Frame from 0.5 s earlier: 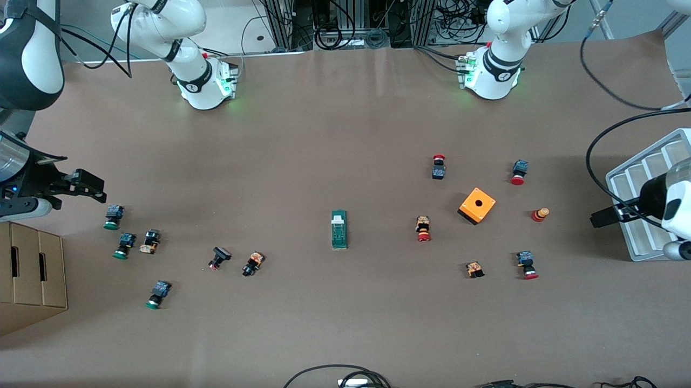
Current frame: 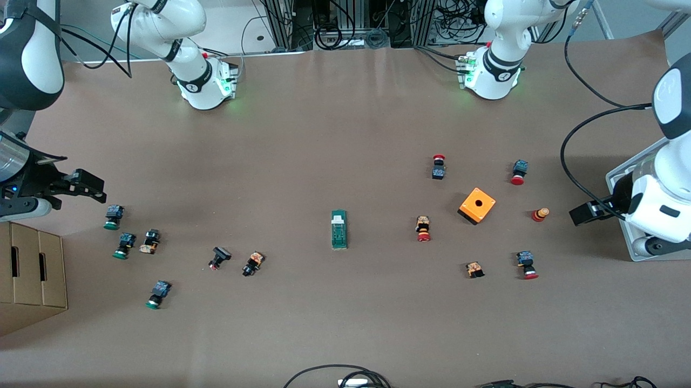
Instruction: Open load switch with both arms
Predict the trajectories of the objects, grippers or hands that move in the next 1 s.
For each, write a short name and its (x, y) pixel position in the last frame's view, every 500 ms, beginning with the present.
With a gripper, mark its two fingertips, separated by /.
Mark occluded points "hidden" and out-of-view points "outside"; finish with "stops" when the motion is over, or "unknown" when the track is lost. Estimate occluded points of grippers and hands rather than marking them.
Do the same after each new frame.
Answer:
robot's left gripper: (576, 221)/(620, 210) (593, 199)/(635, 199) (581, 176)/(624, 175)

